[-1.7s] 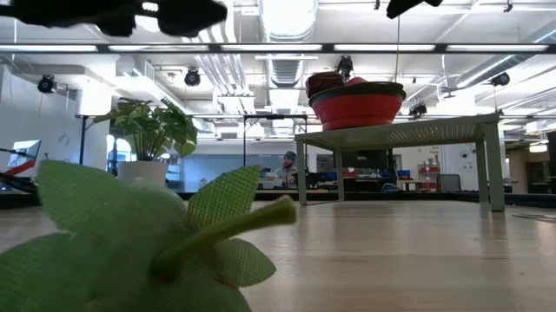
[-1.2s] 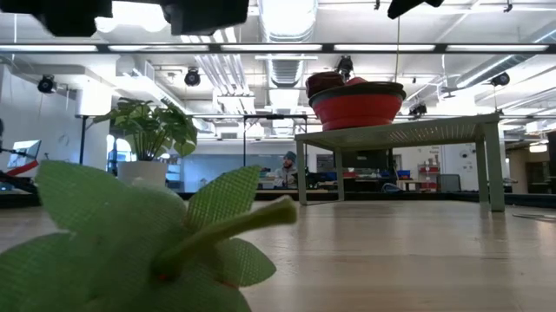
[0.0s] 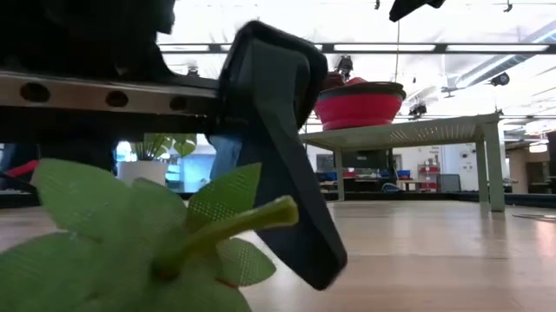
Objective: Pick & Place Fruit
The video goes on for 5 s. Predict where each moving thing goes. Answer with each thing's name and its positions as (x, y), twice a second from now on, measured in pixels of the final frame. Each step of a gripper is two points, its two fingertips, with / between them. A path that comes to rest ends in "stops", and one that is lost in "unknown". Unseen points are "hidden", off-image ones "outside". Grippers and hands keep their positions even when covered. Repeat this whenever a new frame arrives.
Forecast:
toy strawberry with green leaves: (139, 262) (139, 262) (139, 262) (140, 262) (142, 262) (144, 262) (150, 261) (163, 258) (154, 256) (151, 250) (167, 213)
robot's left gripper: (290, 260)/outside (282, 286)/outside (262, 293)/outside (236, 304)/outside (223, 309)/outside (227, 308)/outside (233, 306)/outside (255, 290)/outside (225, 302)/outside (198, 287)/outside (190, 275)/(81, 271)

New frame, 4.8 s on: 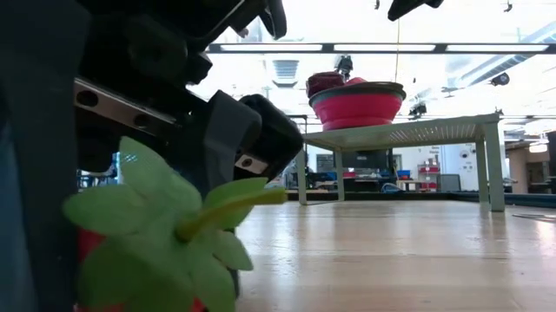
toy strawberry with green leaves: (155, 243) (186, 168) (217, 92) (248, 17) hidden hidden hidden hidden hidden hidden hidden
robot's left gripper: (196, 287)/(52, 297) (213, 222)/(139, 202) (238, 147)/(205, 124) (260, 37)/(240, 2) outside outside outside outside outside outside outside
robot's right gripper: (391, 17)/(391, 20) (389, 14)/(388, 18) (390, 14)/(388, 17) (376, 4)/(375, 4) outside outside outside outside outside outside outside

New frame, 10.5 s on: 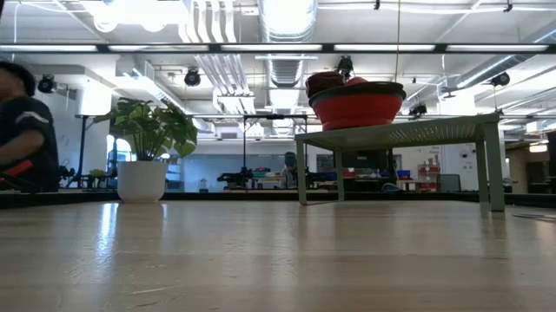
toy strawberry with green leaves: hidden hidden (373, 53) (368, 75) (367, 84) hidden hidden hidden hidden hidden hidden
robot's right gripper: outside outside (366, 46)/(366, 46) (358, 70)/(358, 70) (360, 81)/(360, 81) (360, 81)/(361, 81) (357, 81)/(363, 81) (357, 70)/(364, 71) (387, 44)/(390, 46) (468, 8)/(469, 12) outside

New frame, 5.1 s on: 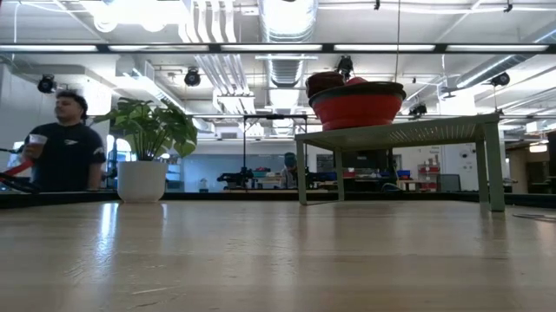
knife with pale handle: (542, 218) (542, 218) (543, 218) (544, 218) (520, 224) (537, 139) (516, 76) (511, 74) (475, 87) (455, 106) (452, 116)
robot's right gripper: outside outside outside outside outside outside outside outside (496, 86)/(505, 89) (459, 106)/(468, 107) (451, 120)/(461, 120)

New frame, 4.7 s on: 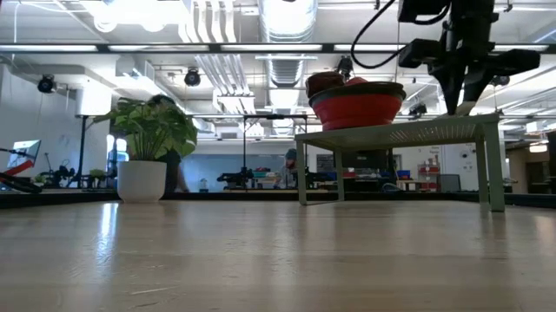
robot's left gripper: outside outside outside outside outside outside outside outside (163, 12)/outside (154, 36)/(121, 12) (144, 41)/(110, 17)
robot's right gripper: (455, 114)/(463, 114) (450, 123)/(459, 124) (445, 116)/(465, 117) (434, 68)/(446, 72) (404, 7)/(405, 7) (387, 14)/(387, 14) (396, 31)/(396, 31) (415, 28)/(415, 28) (428, 22)/(428, 22) (423, 54)/(423, 54) (425, 75)/(425, 76)

